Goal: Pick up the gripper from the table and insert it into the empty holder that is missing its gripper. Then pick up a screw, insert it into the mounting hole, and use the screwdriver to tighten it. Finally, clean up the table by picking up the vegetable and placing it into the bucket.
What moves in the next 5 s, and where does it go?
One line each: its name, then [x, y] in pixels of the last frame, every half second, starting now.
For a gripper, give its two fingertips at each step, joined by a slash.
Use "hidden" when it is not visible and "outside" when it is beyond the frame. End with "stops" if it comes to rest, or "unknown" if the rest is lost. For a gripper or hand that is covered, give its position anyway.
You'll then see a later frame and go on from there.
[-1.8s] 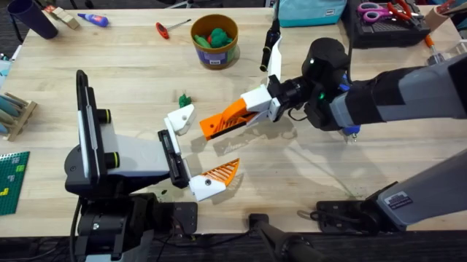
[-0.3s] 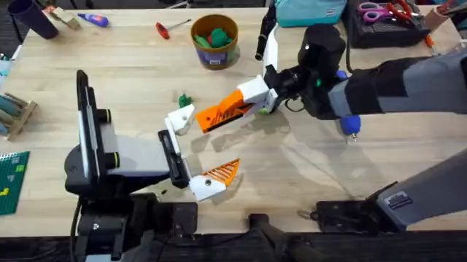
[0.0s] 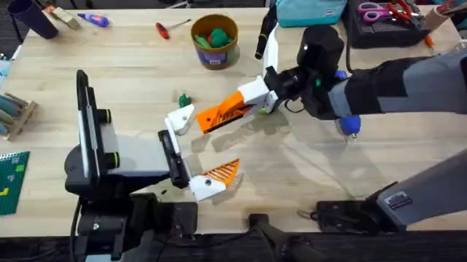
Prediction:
orange gripper finger: [217, 117] [217, 119] [216, 119] [214, 121] [212, 123] [210, 122] stops
robot's right gripper: [222, 111]/[222, 111] [222, 111]/[222, 111] [221, 111]/[221, 111] [220, 113]/[220, 113] [216, 115]/[216, 115] stops

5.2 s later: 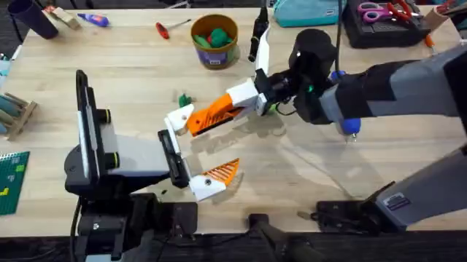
orange gripper finger: [207, 119] [204, 119] [200, 119] stops
robot's right gripper: [212, 112]/[212, 112] [208, 113]/[208, 113] [205, 109]/[205, 109] [198, 109]/[198, 109] [198, 109]/[198, 109] [197, 107]/[199, 111] [193, 102]/[199, 114] [204, 88]/[209, 101] [227, 64]/[237, 77] [261, 68]/[284, 61] [283, 75]/[307, 59]

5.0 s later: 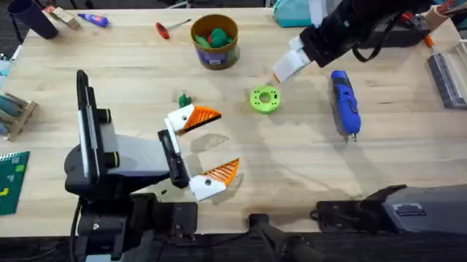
robot's right gripper: [283, 75]/[307, 59] [281, 82]/[302, 61] [275, 94]/[292, 73] [273, 102]/[288, 82] [272, 101]/[287, 84] [274, 100]/[285, 89] [273, 99]/[282, 91] [272, 100]/[280, 93] [273, 99]/[279, 93] [274, 98]/[279, 94] [275, 94]/[275, 94]

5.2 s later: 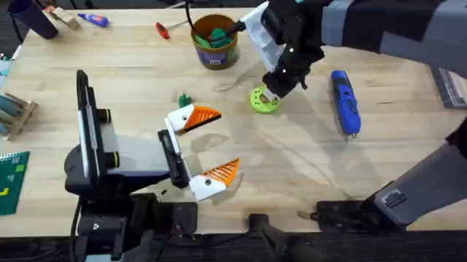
robot's right gripper: [276, 95]/[276, 95] [276, 95]/[276, 95] [280, 78]/[280, 78] [260, 47]/[260, 47] [212, 51]/[212, 51] [187, 71]/[187, 71] [188, 92]/[188, 92] [179, 104]/[179, 104] [176, 105]/[176, 105] [178, 108]/[178, 108] [179, 110]/[179, 110]

